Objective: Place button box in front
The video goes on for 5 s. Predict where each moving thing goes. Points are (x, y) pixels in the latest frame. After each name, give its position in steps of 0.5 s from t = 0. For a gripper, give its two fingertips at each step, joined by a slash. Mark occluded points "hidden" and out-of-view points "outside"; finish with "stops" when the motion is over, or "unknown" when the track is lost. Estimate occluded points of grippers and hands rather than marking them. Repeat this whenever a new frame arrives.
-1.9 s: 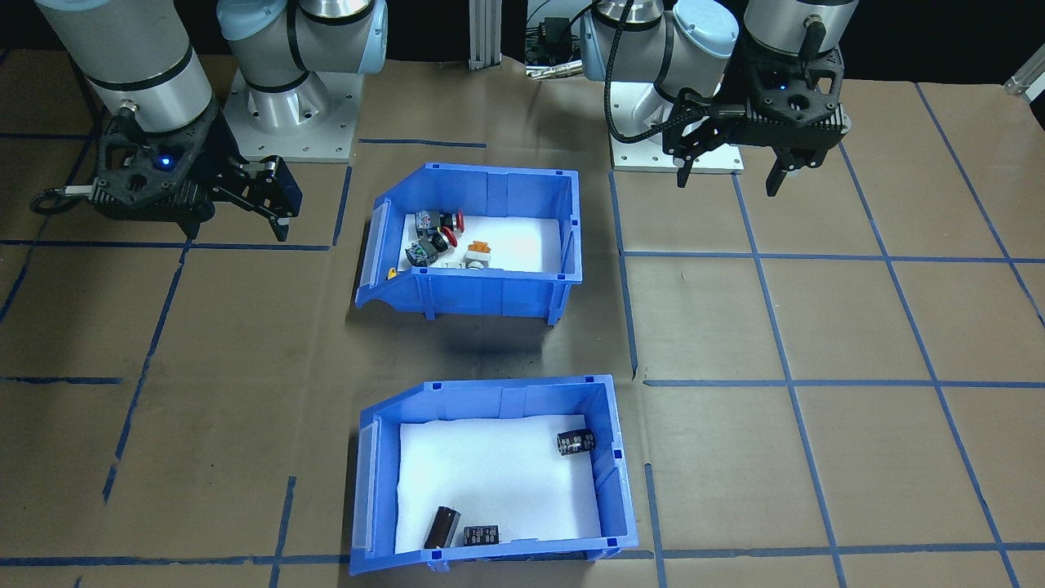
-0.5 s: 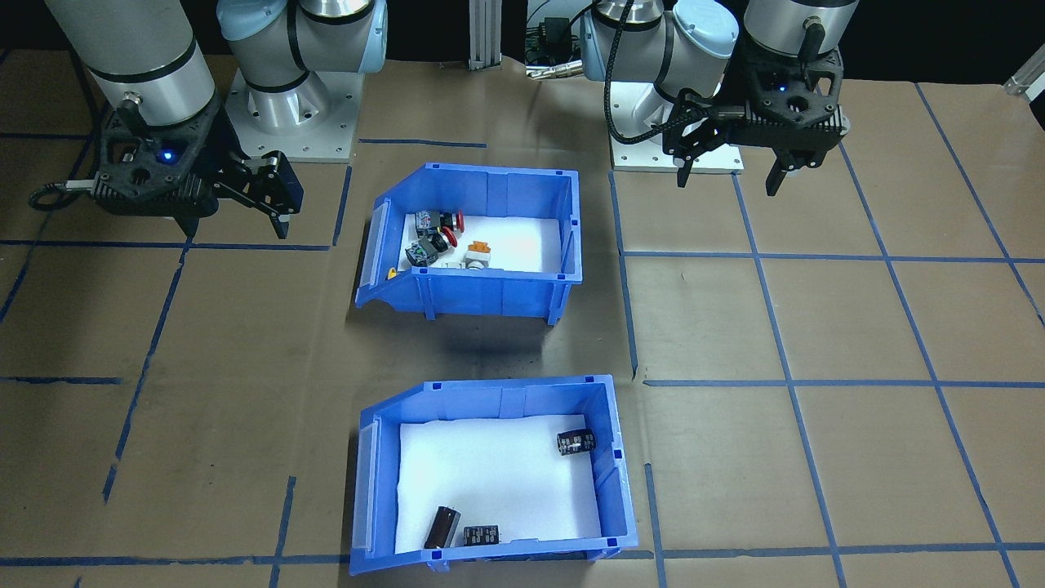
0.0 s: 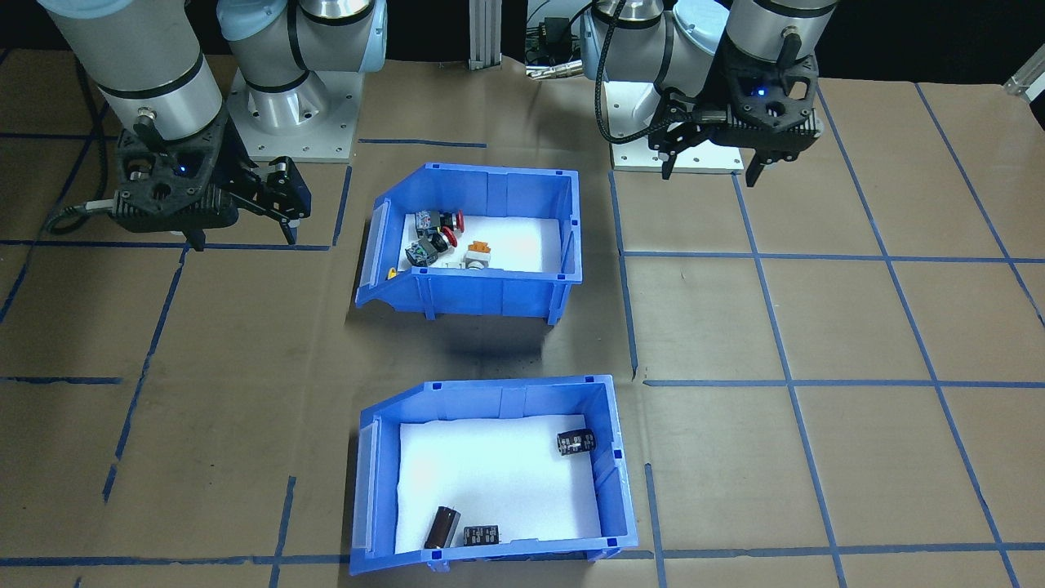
blue bin with push buttons: (473, 243) (473, 243) (473, 243) (473, 243) (473, 243) (473, 243) (473, 241) (472, 239) (496, 239) (515, 262) (512, 341)
blue bin with black capacitors: (491, 472) (491, 472) (491, 472) (491, 472) (491, 472) (492, 472) (492, 473) (493, 474) (431, 495) (354, 501) (256, 455)
robot's left gripper: (746, 180)/(669, 174) (676, 153)/(622, 174) (617, 113)/(591, 155) (562, 114)/(556, 159) (515, 137)/(518, 179) (506, 157)/(507, 197) (499, 185)/(499, 201) (485, 185)/(485, 185) (491, 183)/(491, 183) (526, 202)/(526, 202) (552, 262)/(552, 262)
robot's right gripper: (289, 240)/(205, 245) (293, 263)/(207, 293) (359, 317)/(295, 375) (453, 341)/(422, 413) (514, 339)/(512, 409) (528, 355)/(535, 420) (520, 384)/(522, 414) (513, 403)/(513, 407) (496, 419)/(496, 422) (368, 438)/(368, 441) (208, 418)/(207, 422)

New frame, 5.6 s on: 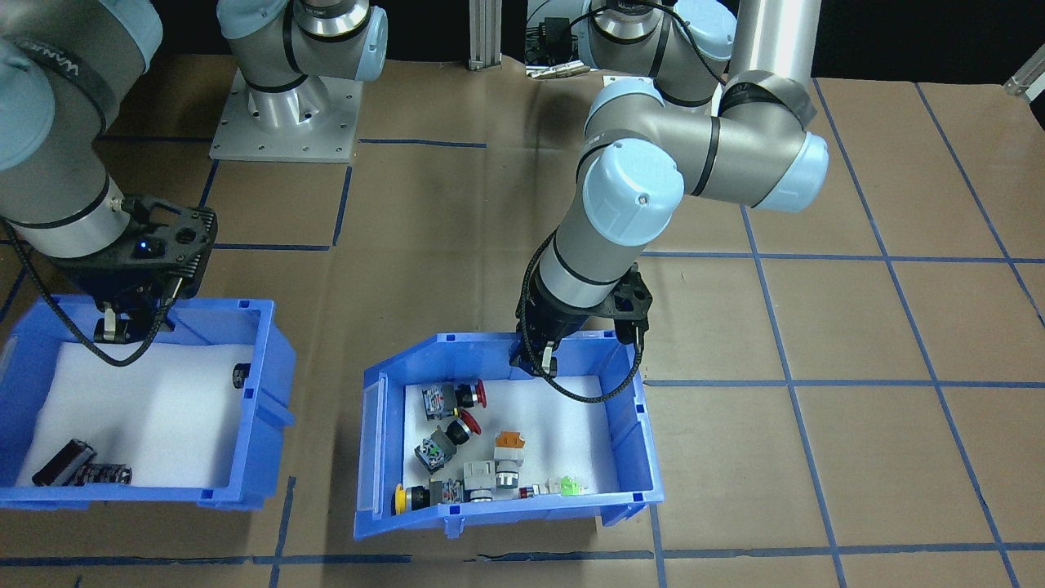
blue bin with push buttons: (508, 434) (494, 447) (481, 460) (467, 472) stops
blue bin with black capacitors: (140, 402) (161, 370) (182, 338) (203, 305) (226, 287) (250, 269) (289, 260) (340, 256) (392, 253) (418, 252) (423, 254)
robot's left gripper: (517, 358)/(517, 359) (497, 386)/(497, 386) (484, 389)/(484, 390) (482, 398)/(482, 402) (481, 379)/(481, 419) (484, 356)/(482, 417) (549, 287)/(517, 341) (650, 206)/(579, 224) (701, 178)/(620, 164) (704, 179)/(625, 164) (721, 183)/(642, 170)
robot's right gripper: (170, 325)/(169, 328) (202, 272)/(201, 275) (223, 248)/(222, 251) (229, 237)/(229, 240) (241, 220)/(240, 223) (269, 206)/(268, 208) (324, 195)/(324, 198) (384, 191)/(383, 193) (424, 192)/(424, 195) (440, 185)/(439, 203) (443, 168)/(439, 211)

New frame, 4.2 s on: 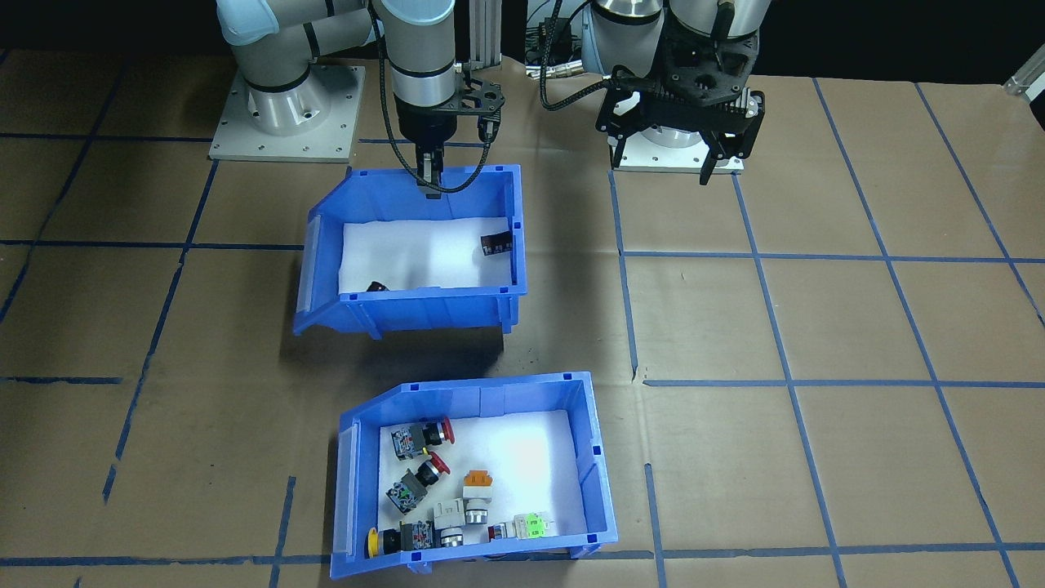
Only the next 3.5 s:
robot's left gripper: (701, 178)/(621, 162) (714, 180)/(635, 167) (718, 188)/(640, 176) stops
robot's right gripper: (435, 193)/(435, 196) (442, 168)/(438, 211) (442, 163)/(437, 206) (417, 128)/(405, 176) (346, 158)/(299, 203) (309, 182)/(231, 207) (289, 206)/(203, 218) (283, 212)/(200, 211)

